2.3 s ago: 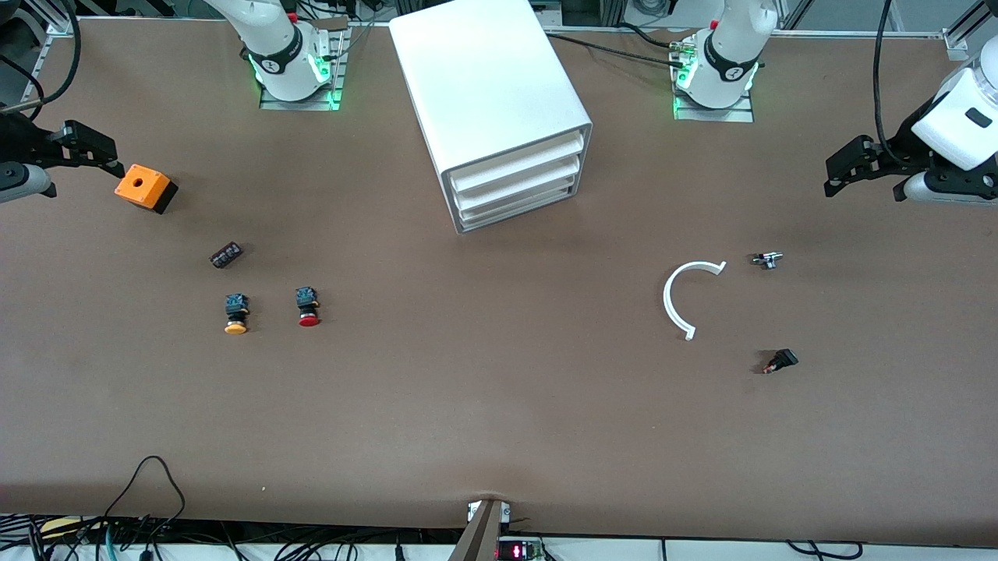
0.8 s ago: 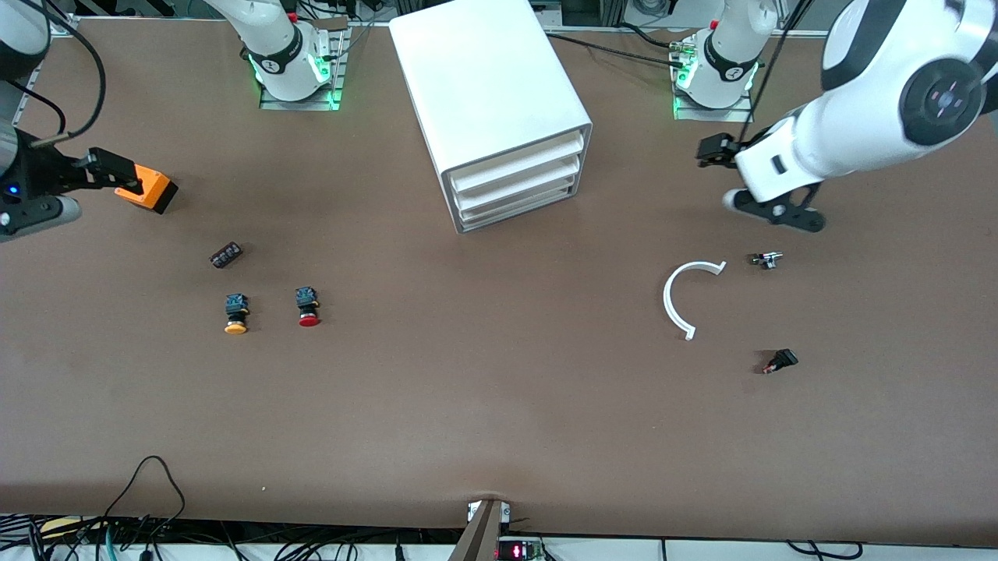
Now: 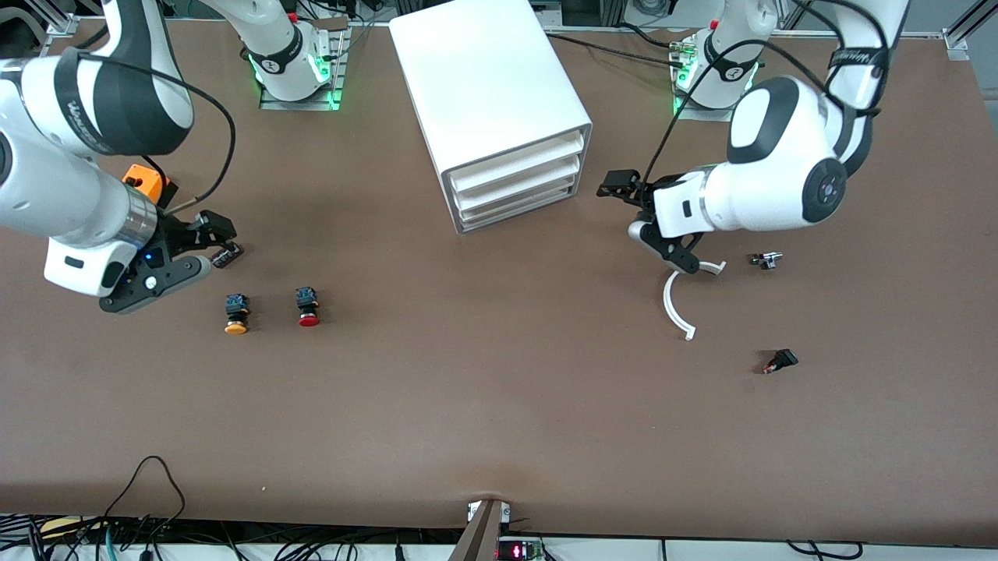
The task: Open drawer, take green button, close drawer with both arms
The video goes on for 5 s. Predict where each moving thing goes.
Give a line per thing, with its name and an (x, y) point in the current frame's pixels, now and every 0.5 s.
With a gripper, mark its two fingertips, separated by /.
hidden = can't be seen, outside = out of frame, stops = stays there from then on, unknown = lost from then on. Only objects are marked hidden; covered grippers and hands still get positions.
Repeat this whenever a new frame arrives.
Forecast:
robot's left gripper: (599, 192)/(633, 217) (565, 198)/(584, 224) (557, 197)/(566, 223) (554, 198)/(559, 221) (550, 193)/(554, 213) (543, 191)/(546, 203) (541, 185)/(541, 198) (540, 184)/(541, 197) (537, 184)/(538, 194) (538, 189)/(538, 192) (550, 210)/(551, 214)
robot's right gripper: (175, 271)/(228, 247) (194, 284)/(243, 260) (204, 294)/(251, 271) (232, 311)/(276, 288) (256, 316)/(297, 291) (301, 313)/(338, 283) (343, 314)/(375, 276) (403, 309)/(426, 264) (412, 311)/(432, 265) (413, 312)/(432, 266) (413, 320)/(433, 274)

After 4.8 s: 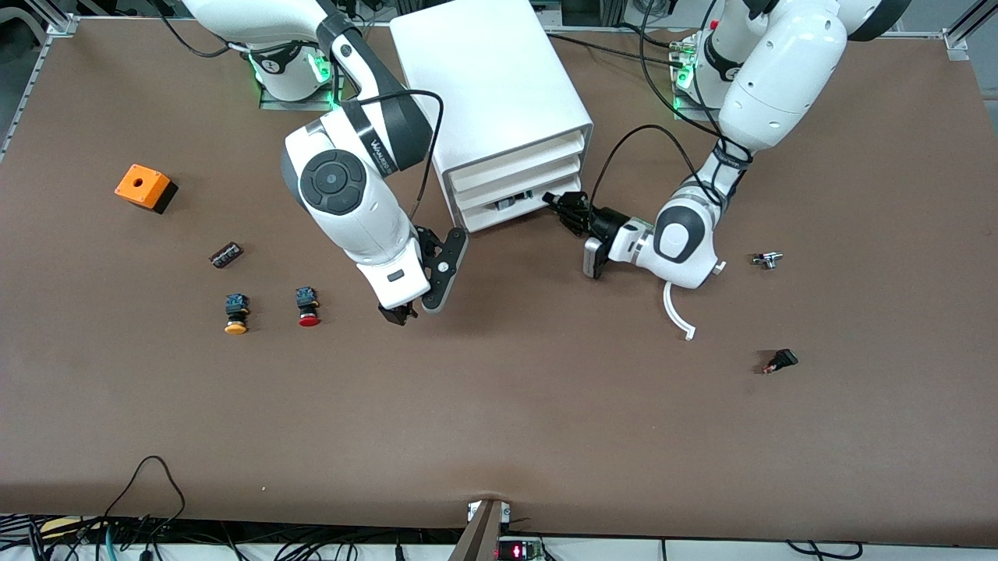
white bottom drawer: (505, 165) (516, 183) (524, 197) (532, 211) stops
green push button: (511, 199) (524, 219) (534, 232) (543, 247) stops
robot's left gripper: (543, 198)/(544, 201) (555, 220)/(555, 224) (565, 233)/(565, 237) (576, 248)/(577, 252) (596, 258)/(600, 275) (629, 253)/(642, 275) (677, 258)/(706, 276) (735, 259)/(777, 275) (743, 248)/(790, 262) (733, 246)/(780, 258) (733, 244)/(779, 256)
robot's right gripper: (411, 315)/(431, 269) (411, 326)/(430, 280) (451, 312)/(462, 267) (488, 301)/(492, 258) (514, 280)/(514, 239) (525, 270)/(522, 230) (524, 272)/(520, 233) (530, 271)/(525, 232) stops

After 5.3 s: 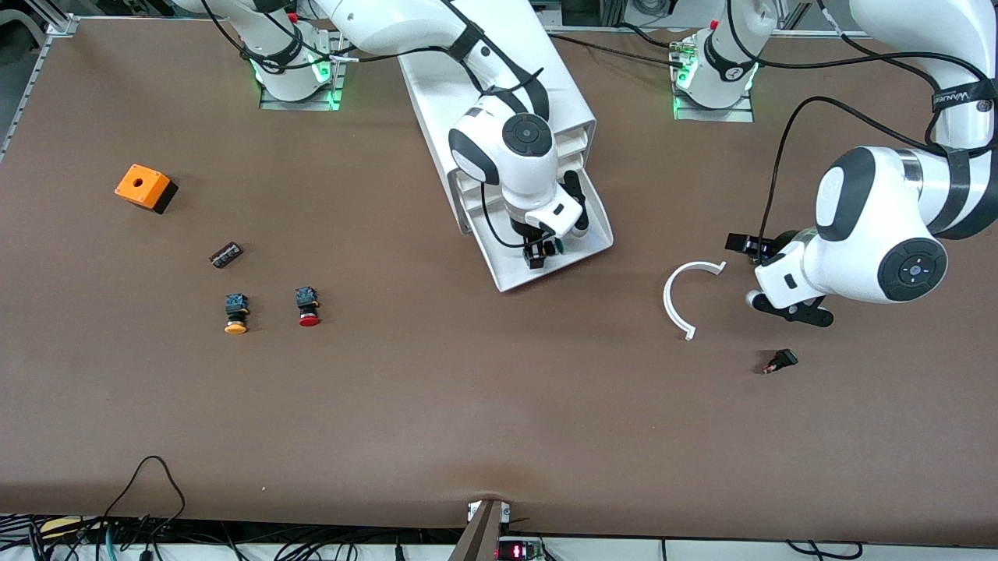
green push button: (544, 249) (544, 249) (540, 254) (544, 256) (499, 300) (453, 346) (404, 363) (360, 371) (319, 377) (291, 380) (288, 375)
robot's left gripper: (732, 244)/(778, 256) (731, 241)/(777, 253) (726, 237)/(772, 250) (725, 236)/(771, 249) (725, 233)/(771, 246) (705, 230)/(751, 242) (657, 243)/(704, 249) (601, 259)/(646, 256) (561, 282)/(603, 272) (545, 277)/(585, 268) (543, 275)/(583, 265)
robot's right gripper: (534, 265)/(529, 239) (534, 260)/(530, 244) (530, 264)/(527, 251) (534, 268)/(531, 255) (502, 306)/(502, 292) (434, 348)/(443, 334) (388, 358)/(403, 348) (349, 356)/(364, 350) (302, 369)/(318, 363) (275, 370)/(289, 363) (273, 370)/(297, 359)

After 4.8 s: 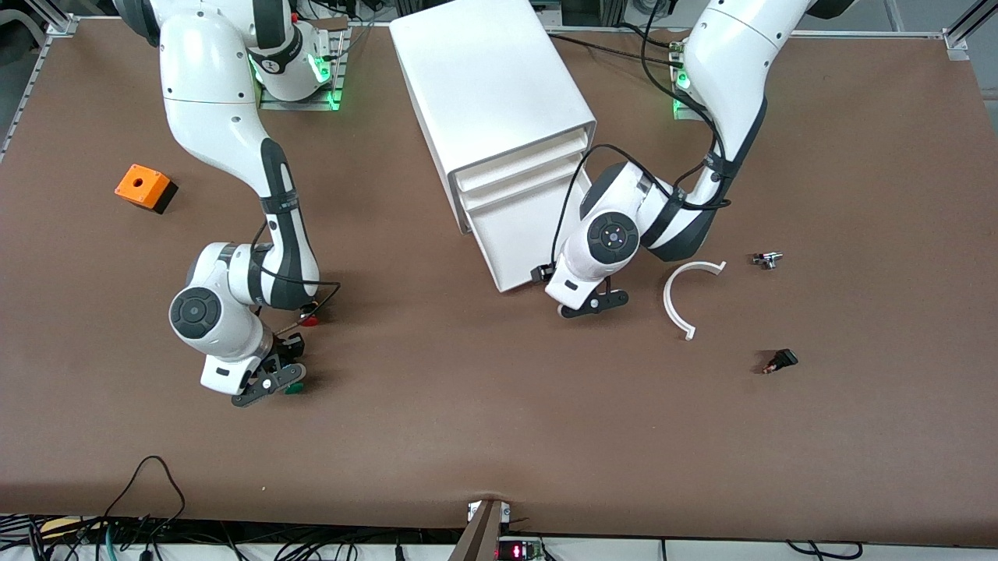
white bottom drawer: (533, 214) (533, 214) (533, 214) (527, 202) (515, 181) (505, 164) stops
robot's left gripper: (544, 276)/(584, 266) (547, 279)/(587, 268) (551, 292)/(590, 280) (540, 273)/(577, 260) (528, 241)/(566, 229) (512, 217)/(550, 207) (508, 209)/(547, 200) (540, 232)/(582, 220) (594, 247)/(641, 233) (641, 251)/(694, 240) (739, 241)/(799, 245)
robot's right gripper: (274, 370)/(290, 362) (257, 380)/(299, 361) (240, 372)/(284, 352) (210, 329)/(259, 307) (186, 296)/(239, 268) (117, 257)/(178, 225) (56, 244)/(124, 216) (45, 205)/(112, 185) (14, 178)/(82, 161) outside/(53, 148) outside/(59, 155)

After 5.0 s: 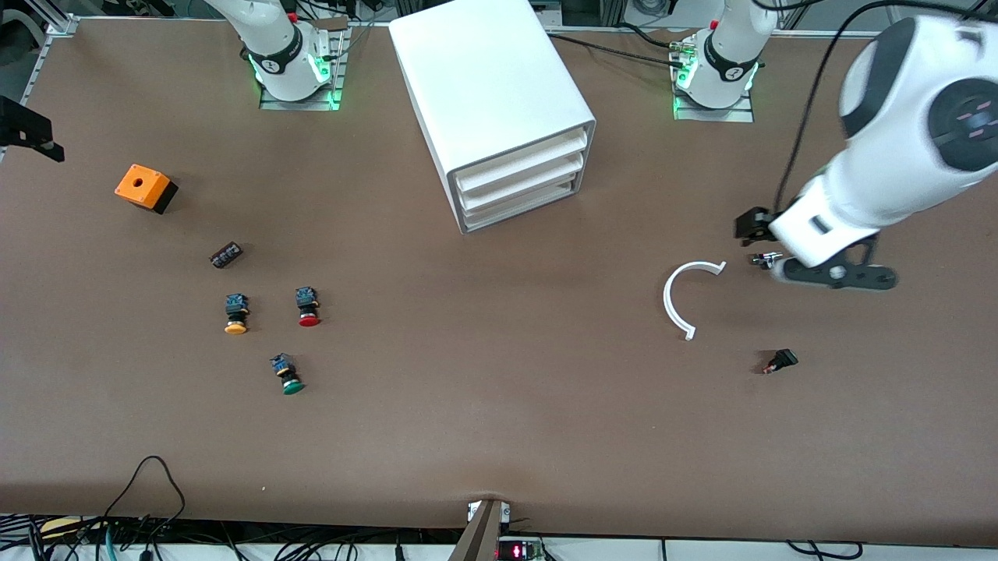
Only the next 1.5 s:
robot's left gripper: (746, 240)/(807, 245) (788, 215)/(850, 225) (798, 203)/(862, 213) (805, 204)/(869, 214)
robot's right gripper: outside/(61, 158) (16, 171)/(84, 155) (25, 160)/(91, 143) (25, 158)/(91, 141)

